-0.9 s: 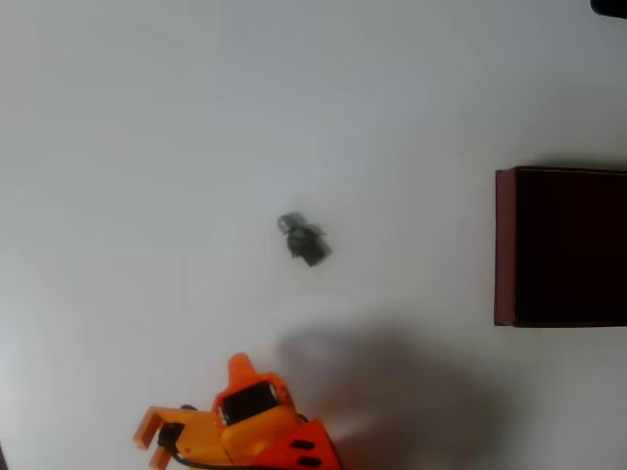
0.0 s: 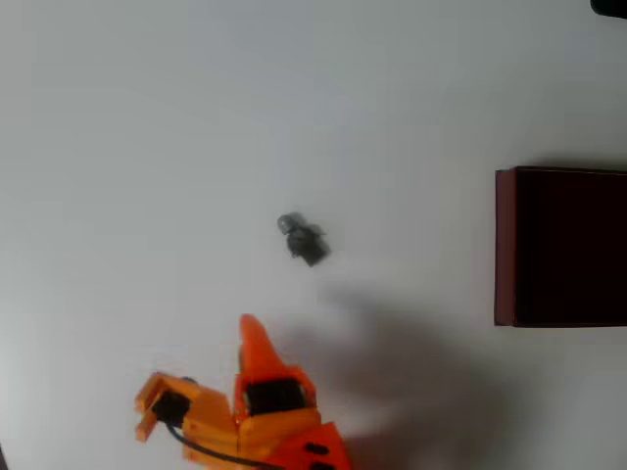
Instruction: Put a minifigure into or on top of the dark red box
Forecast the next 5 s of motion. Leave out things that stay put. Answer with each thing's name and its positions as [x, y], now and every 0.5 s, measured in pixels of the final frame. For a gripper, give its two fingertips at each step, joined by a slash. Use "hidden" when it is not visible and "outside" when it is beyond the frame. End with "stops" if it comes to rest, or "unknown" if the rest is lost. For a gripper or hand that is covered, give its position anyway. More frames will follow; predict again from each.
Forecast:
dark grey minifigure: [304, 240] [304, 240] [304, 240] [304, 240] [304, 240] [304, 240] [304, 240] hidden hidden [351, 266] [512, 272]
gripper: [247, 344]/[248, 321] [286, 321]/[310, 292] [288, 300]/[323, 274] [276, 277]/[315, 254] [291, 275]/[328, 254] [296, 272]/[331, 251] [298, 266]/[333, 243] [298, 265]/[329, 244] [298, 265]/[309, 258] [342, 276]/[351, 269] [519, 346]/[531, 343]

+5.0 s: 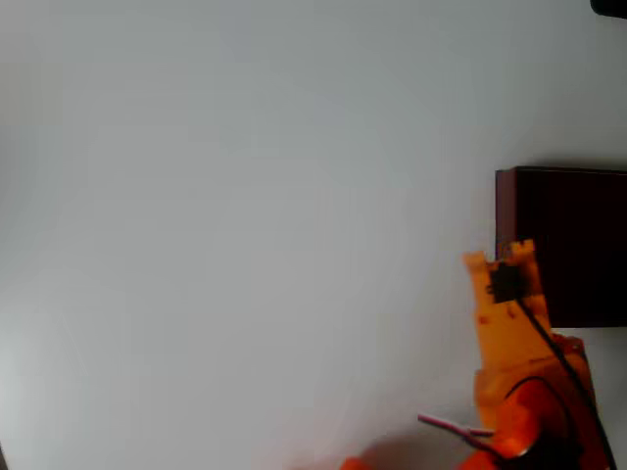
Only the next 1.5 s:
dark grey minifigure: [512, 272] hidden [578, 254] [578, 254]
gripper: [519, 346]/[531, 343] [576, 284]/[595, 280] [505, 274]/[525, 261] [254, 352]/[254, 352]

